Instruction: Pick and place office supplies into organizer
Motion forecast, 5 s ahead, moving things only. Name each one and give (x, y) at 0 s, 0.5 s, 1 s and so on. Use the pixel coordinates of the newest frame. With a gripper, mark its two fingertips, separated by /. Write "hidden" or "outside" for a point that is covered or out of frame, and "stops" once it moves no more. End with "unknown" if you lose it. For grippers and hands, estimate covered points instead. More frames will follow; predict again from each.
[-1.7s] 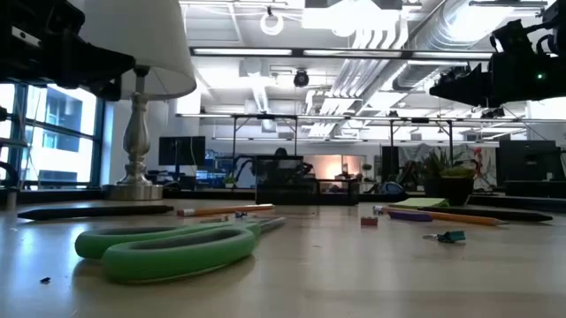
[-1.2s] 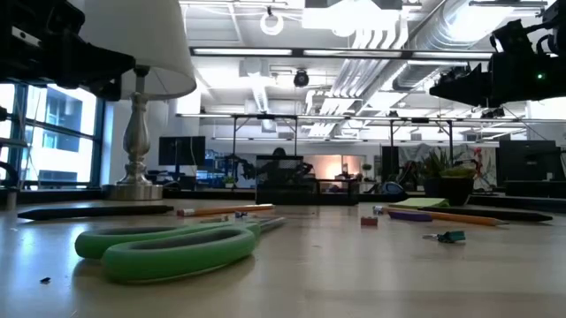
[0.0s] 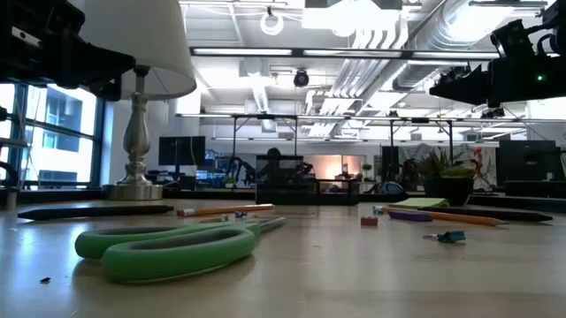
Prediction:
black pen: (486, 214) (486, 214) (486, 214) (486, 214) (486, 214) (486, 212) (470, 199) (419, 169) (354, 137) (288, 106) (275, 129)
robot's left gripper: (133, 63)/(133, 63) (134, 43)/(134, 43) (148, 26)/(148, 26) (192, 80)/(192, 80) (213, 117)/(213, 117) (212, 119)/(212, 119) (212, 120)/(212, 120) (212, 120)/(212, 120) (213, 123)/(213, 123) (221, 132)/(221, 132) (220, 133)/(220, 133)
robot's right gripper: (430, 94)/(430, 94) (430, 93)/(430, 93) (430, 89)/(430, 89) (432, 136)/(434, 141) (443, 201)/(445, 204) (448, 220)/(449, 220) (444, 217)/(444, 217) (366, 142)/(366, 142) (314, 70)/(315, 70) (276, 92)/(277, 92) (260, 116)/(261, 117)

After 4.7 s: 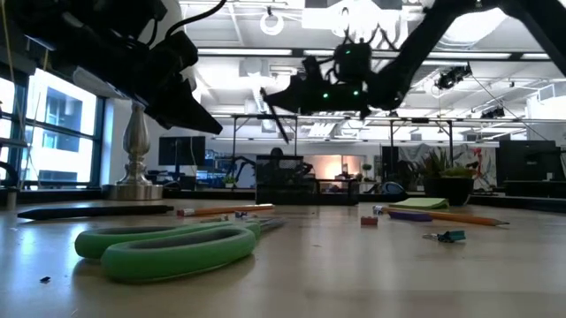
black pen: (275, 116) (275, 139) (279, 178) stops
orange pencil: (440, 216) (440, 216) (440, 216) (440, 216) (440, 216) (440, 216) (440, 216) (434, 206) (424, 188) (414, 170) (375, 155)
robot's left gripper: (221, 131)/(221, 131) (220, 133)/(220, 133) (220, 133)/(220, 133) (218, 137)/(218, 137) (217, 132)/(217, 132) (211, 139)/(211, 139) (210, 141)/(210, 141) (209, 141)/(209, 141) (209, 142)/(209, 142) (210, 140)/(210, 140) (212, 137)/(212, 137)
robot's right gripper: (262, 101)/(263, 101) (263, 125)/(264, 126) (265, 134)/(268, 136) (282, 134)/(282, 135) (348, 176)/(349, 178) (406, 195)/(409, 195) (408, 203)/(413, 203) (415, 216)/(418, 215) (417, 219)/(418, 218) (397, 174)/(397, 174) (297, 67)/(297, 67)

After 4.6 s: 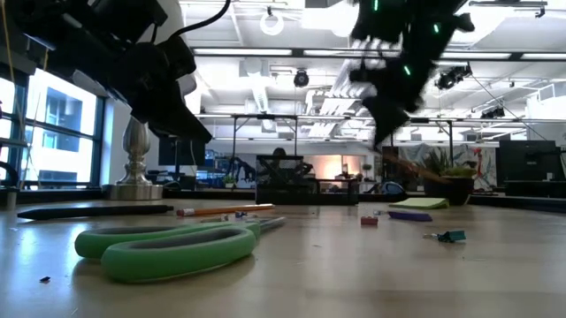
orange pencil: (412, 167) (366, 152) (320, 138) (280, 134) (267, 166) stops
small silver binder clip: (378, 213) (378, 213) (378, 213) (378, 213) (378, 213) (378, 213) (378, 213) (378, 213) (378, 213) (378, 213) (328, 173)
robot's right gripper: (368, 147)/(368, 146) (292, 69)/(292, 69) (284, 99)/(284, 99) (281, 126)/(281, 126) (279, 135)/(284, 136) (273, 146)/(275, 146) (349, 181)/(349, 183) (376, 197)/(373, 196) (375, 216)/(373, 214) (383, 219)/(381, 217) (341, 189)/(340, 188)

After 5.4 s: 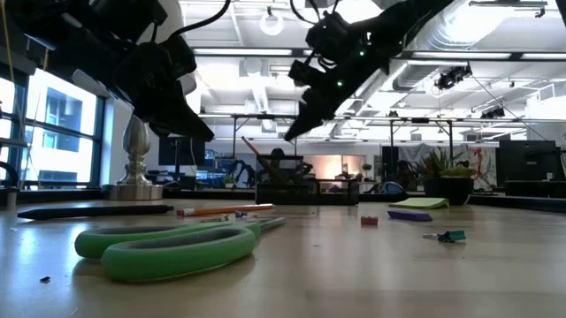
robot's left gripper: (212, 139)/(212, 139) (211, 140)/(211, 140) (210, 142)/(210, 142) (209, 143)/(209, 143) (211, 140)/(211, 140) (222, 117)/(222, 117) (223, 126)/(223, 126) (250, 166)/(250, 166) (246, 193)/(253, 193) (246, 217)/(251, 220) (238, 221)/(241, 223)
robot's right gripper: (285, 139)/(286, 139) (283, 138)/(284, 138) (283, 157)/(285, 156) (314, 184)/(315, 186) (395, 210)/(392, 211) (397, 195)/(399, 195) (396, 162)/(399, 157) (399, 152)/(402, 154) (402, 157)/(404, 157) stops

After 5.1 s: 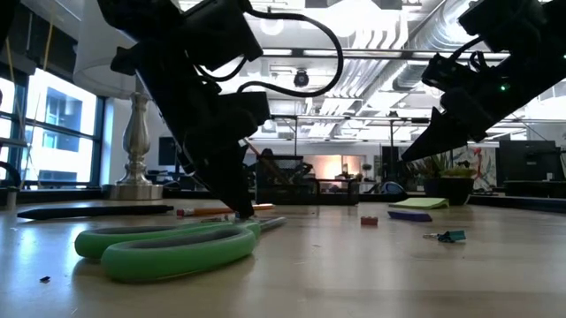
blue binder clip: (242, 215) (242, 215) (246, 210) (277, 173) (285, 158) (281, 175) (277, 204) (277, 206) (277, 206) (277, 206) (277, 198)
robot's left gripper: (237, 221)/(240, 223) (234, 224)/(236, 225) (241, 213)/(242, 215) (291, 158)/(292, 159) (282, 158)/(284, 158) (286, 155)/(288, 156) (280, 158)/(287, 160) (276, 192)/(278, 196) (277, 202)/(278, 204) stops

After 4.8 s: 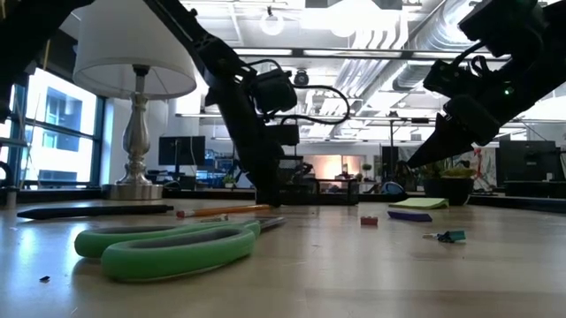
black pen: (279, 178) (279, 178) (271, 176) (263, 174) (251, 174) (239, 174) (239, 174) (236, 174) (233, 172) (250, 169) (269, 167)
orange pencil: hidden (267, 166) hidden hidden hidden (249, 163) (249, 163) (248, 163) (239, 161) (247, 158) (260, 157)
blue binder clip: (277, 206) (278, 186) hidden hidden hidden hidden hidden hidden hidden hidden hidden
black mesh organizer: (303, 183) (303, 183) (291, 180) (279, 178) (267, 179) (255, 180) (255, 180) (253, 180) (249, 180) (268, 179) (290, 179)
robot's left gripper: (275, 207)/(276, 207) (280, 173)/(280, 174) (271, 168)/(274, 170) (254, 178)/(256, 180) (248, 169)/(246, 172) (252, 132)/(253, 136) (258, 125)/(267, 124) (252, 154)/(261, 155) (251, 165)/(256, 167) (265, 163)/(265, 164) (288, 157)/(288, 157)

